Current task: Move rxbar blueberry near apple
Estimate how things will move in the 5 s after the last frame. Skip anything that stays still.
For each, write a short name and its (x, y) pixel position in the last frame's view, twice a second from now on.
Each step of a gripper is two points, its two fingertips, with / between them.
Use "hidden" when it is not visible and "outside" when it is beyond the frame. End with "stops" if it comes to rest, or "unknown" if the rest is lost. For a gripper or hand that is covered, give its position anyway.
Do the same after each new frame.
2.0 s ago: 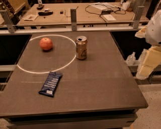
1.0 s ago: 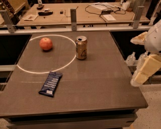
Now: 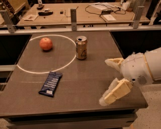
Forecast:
robot gripper: (102, 103)/(106, 61) (92, 103)/(98, 62) (90, 104)/(97, 62) (76, 104)/(87, 64) (61, 105)/(76, 66) (49, 104)/(68, 68) (43, 101)/(64, 67) (39, 99)/(60, 65) (39, 99)/(57, 65) (43, 101)/(59, 66) (44, 100)/(57, 68)

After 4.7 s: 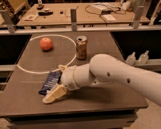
blue RXBAR blueberry bar: (51, 84) (49, 85) (48, 86) (47, 87) (47, 86) (46, 84) (47, 77) (50, 68) (54, 61) (56, 55) (53, 54)
robot gripper: (45, 101)/(59, 66) (44, 100)/(56, 70) (42, 99)/(52, 73) (43, 96)/(50, 76) (42, 95)/(49, 76) (41, 92)/(48, 74) (41, 84)/(50, 68) (43, 74)/(53, 61) (47, 66)/(58, 56) (49, 59)/(60, 50) (46, 58)/(57, 49)

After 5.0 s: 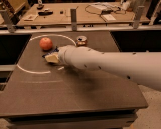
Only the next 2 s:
blue RXBAR blueberry bar: (53, 54) (51, 53) (50, 52) (50, 52) (50, 51)
robot gripper: (46, 58)/(57, 49) (44, 57)/(55, 48) (43, 56)/(54, 48) (43, 55)/(54, 47) (43, 54)/(54, 47)

